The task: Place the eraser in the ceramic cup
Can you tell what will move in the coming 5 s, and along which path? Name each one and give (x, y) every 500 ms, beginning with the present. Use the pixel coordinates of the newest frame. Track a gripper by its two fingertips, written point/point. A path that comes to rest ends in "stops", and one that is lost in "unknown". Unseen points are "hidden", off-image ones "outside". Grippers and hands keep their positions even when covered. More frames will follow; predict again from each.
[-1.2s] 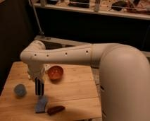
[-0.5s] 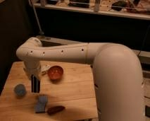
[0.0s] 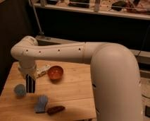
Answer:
black striped eraser: (31, 84) (25, 85) (22, 85) (19, 85) (16, 85) (15, 85) (14, 85) (14, 83) (16, 81) (16, 82) (16, 83)
robot's right gripper: (27, 79)/(26, 79) (21, 81)/(20, 80) (18, 80)/(17, 80) (15, 79)/(13, 79) (12, 81)/(10, 81) (10, 82)/(8, 82) (9, 81)/(8, 81) (9, 79)/(8, 79) (11, 77)/(10, 77) (12, 79)/(10, 79) (11, 79)/(10, 80)

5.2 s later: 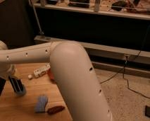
black striped eraser: (16, 84) (15, 84) (16, 84) (16, 85) (17, 85) (17, 85) (17, 86) (18, 86) (18, 86) stops
robot's right gripper: (11, 80)/(9, 80) (10, 80)/(9, 80) (11, 80)/(10, 80) (12, 81)/(10, 81) (12, 81)/(11, 81) (12, 81)/(10, 81) (12, 81)/(11, 82) (18, 81)/(6, 83) (23, 83)/(2, 85) (22, 84)/(1, 86) (22, 82)/(1, 83)

